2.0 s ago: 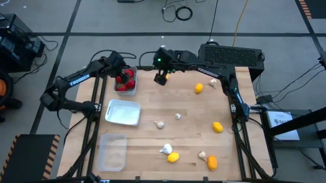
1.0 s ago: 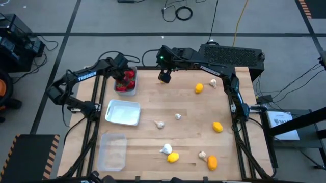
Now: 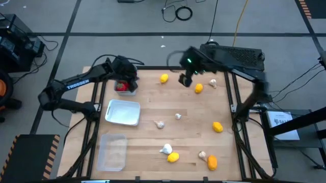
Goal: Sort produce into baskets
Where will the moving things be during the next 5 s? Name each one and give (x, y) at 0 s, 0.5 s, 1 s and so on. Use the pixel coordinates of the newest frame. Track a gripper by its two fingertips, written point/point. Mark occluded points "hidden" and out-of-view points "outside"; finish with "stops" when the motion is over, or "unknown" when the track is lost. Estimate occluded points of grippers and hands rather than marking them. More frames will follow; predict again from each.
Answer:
robot's left gripper: (139, 79)/(139, 79) (153, 98)/(153, 99) (161, 112)/(161, 115) (162, 118)/(161, 125) (162, 118)/(161, 125) (162, 117)/(161, 124) (163, 115)/(163, 122) (163, 116)/(163, 123) (163, 120)/(162, 127) (163, 121)/(162, 128) (165, 115)/(165, 122)
robot's right gripper: (181, 76)/(188, 64) (194, 99)/(200, 89) (193, 113)/(196, 101) (192, 115)/(196, 103) stops

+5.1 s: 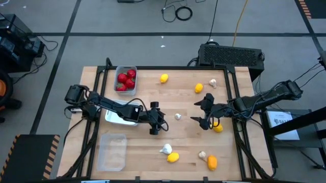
robot's left gripper: (165, 115)/(165, 122) (166, 115)/(165, 126) (162, 118)/(160, 128) (161, 119)/(160, 129) (161, 120)/(160, 127) (156, 117)/(155, 123) (133, 105)/(135, 111) (126, 106)/(129, 113) (133, 108)/(136, 116) (154, 119)/(154, 128) (165, 142)/(163, 152)
robot's right gripper: (191, 117)/(194, 105) (191, 117)/(194, 105) (191, 118)/(194, 105) (191, 117)/(194, 105) (191, 117)/(195, 105) (191, 117)/(195, 105) (190, 118)/(193, 105) (188, 121)/(191, 108) (185, 125)/(187, 112) (183, 130)/(184, 117) (184, 141)/(183, 135)

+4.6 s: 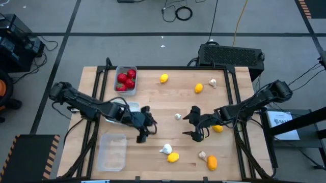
large white garlic bulb: (167, 149) (167, 149) (167, 149) (167, 149) (167, 149) hidden hidden hidden hidden hidden (126, 112)
robot's left gripper: (157, 124)/(156, 134) (165, 144)/(162, 154) (160, 147)/(160, 156) (162, 146)/(161, 155) (162, 149)/(162, 152) (159, 136)/(159, 136) (128, 115)/(129, 115) (123, 112)/(124, 114) (125, 107)/(127, 112) (148, 114)/(149, 118) (174, 125)/(175, 129)
robot's right gripper: (182, 133)/(183, 120) (185, 141)/(184, 140) (186, 143)/(186, 142) (186, 143)/(186, 143) (185, 141)/(185, 141) (185, 141)/(185, 141) (186, 141)/(186, 141) (186, 140)/(186, 140) (186, 140)/(186, 140) (187, 140)/(187, 140) (192, 118)/(192, 118)

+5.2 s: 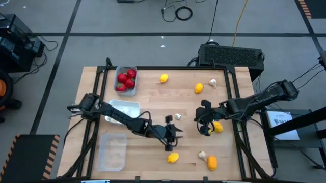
robot's left gripper: (183, 132)/(183, 136) (202, 146)/(199, 154) (209, 153)/(205, 163) (207, 151)/(203, 160) (206, 152)/(202, 161) (205, 153)/(202, 160) (197, 146)/(195, 151) (163, 121)/(162, 127) (138, 104)/(138, 110) (121, 104)/(123, 109) (117, 101)/(120, 108)
robot's right gripper: (194, 120)/(194, 120) (196, 121)/(197, 119) (202, 121)/(203, 116) (202, 122)/(203, 116) stops

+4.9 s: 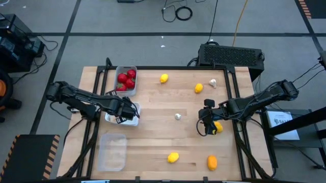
beige garlic bulb: (213, 83) (213, 83) (213, 83) hidden (213, 83) (213, 83) (213, 84) hidden hidden (171, 90) (145, 101)
robot's left gripper: (117, 102)/(119, 108) (122, 103)/(126, 110) (165, 107)/(166, 116) (175, 107)/(177, 117) (173, 108)/(175, 118) (174, 108)/(175, 118) (174, 108)/(175, 118) (173, 109)/(174, 118) (163, 103)/(165, 112) (129, 89)/(135, 94) (116, 85)/(124, 89)
robot's right gripper: (200, 122)/(200, 116) (200, 122)/(200, 116) (201, 118)/(202, 112) (207, 95)/(211, 91) (210, 82)/(215, 80) (212, 82)/(217, 80) (211, 83)/(215, 82) (211, 85)/(215, 82) (211, 78)/(214, 77) (178, 85)/(180, 83) (145, 103)/(146, 100)

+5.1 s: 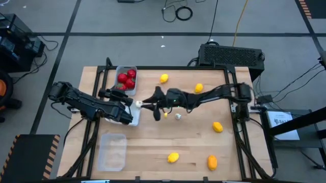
beige garlic bulb: (139, 104) hidden hidden hidden hidden hidden (119, 108) stops
robot's left gripper: (115, 85)/(123, 88) (114, 85)/(122, 87) (114, 84)/(122, 87) (116, 85)/(124, 88) (139, 90)/(146, 95) (163, 103)/(168, 109) (177, 107)/(180, 114) (178, 111)/(181, 118) (179, 112)/(181, 119) stops
robot's right gripper: (142, 105)/(142, 102) (133, 109)/(134, 106) (134, 109)/(136, 104) (143, 109)/(145, 103) (179, 111)/(181, 104) (202, 115)/(202, 107) (211, 112)/(211, 103) stops

